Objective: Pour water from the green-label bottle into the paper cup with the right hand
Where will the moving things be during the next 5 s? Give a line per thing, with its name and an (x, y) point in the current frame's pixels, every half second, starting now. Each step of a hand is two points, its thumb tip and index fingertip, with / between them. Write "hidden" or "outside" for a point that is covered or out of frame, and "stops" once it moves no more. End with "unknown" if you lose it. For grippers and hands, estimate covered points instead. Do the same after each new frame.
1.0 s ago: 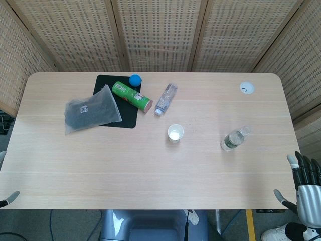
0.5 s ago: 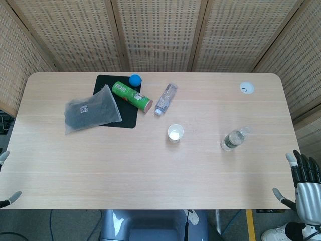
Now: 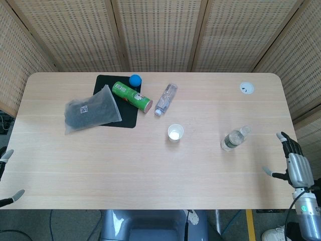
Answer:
green-label clear water bottle: (235, 139) (235, 139) (234, 139) (233, 139) (233, 138) (231, 136) (226, 127) (214, 125) (209, 125) stops
left robot hand: (24, 190)/(13, 150) (24, 189)/(13, 148) (25, 187)/(14, 147) (26, 186)/(16, 145) (26, 184)/(16, 145) (26, 184)/(16, 144) (26, 184)/(15, 143) (25, 183)/(14, 142) (24, 182)/(12, 141) (23, 181)/(11, 141) (22, 181)/(9, 141)
right robot hand: (263, 167)/(277, 134) (248, 154)/(262, 124) (233, 154)/(244, 126) (224, 148)/(236, 122) (221, 143)/(230, 126) (221, 137)/(227, 128) (215, 133)/(222, 118) (210, 133)/(211, 115) (209, 132)/(206, 114) stops

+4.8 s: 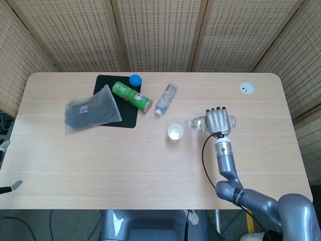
green-label clear water bottle: (212, 123) (210, 124) (209, 124) (209, 124) (210, 124) (208, 122) (206, 120) (211, 121) (207, 129) stops
right robot hand: (211, 131)/(208, 111) (209, 131)/(206, 112) (208, 131)/(205, 113) (207, 131)/(205, 113) (208, 131)/(206, 112) (205, 130)/(205, 111) (199, 126)/(204, 110) (200, 125)/(208, 113) (197, 131)/(205, 120) (197, 133)/(206, 116) (199, 134)/(210, 111)

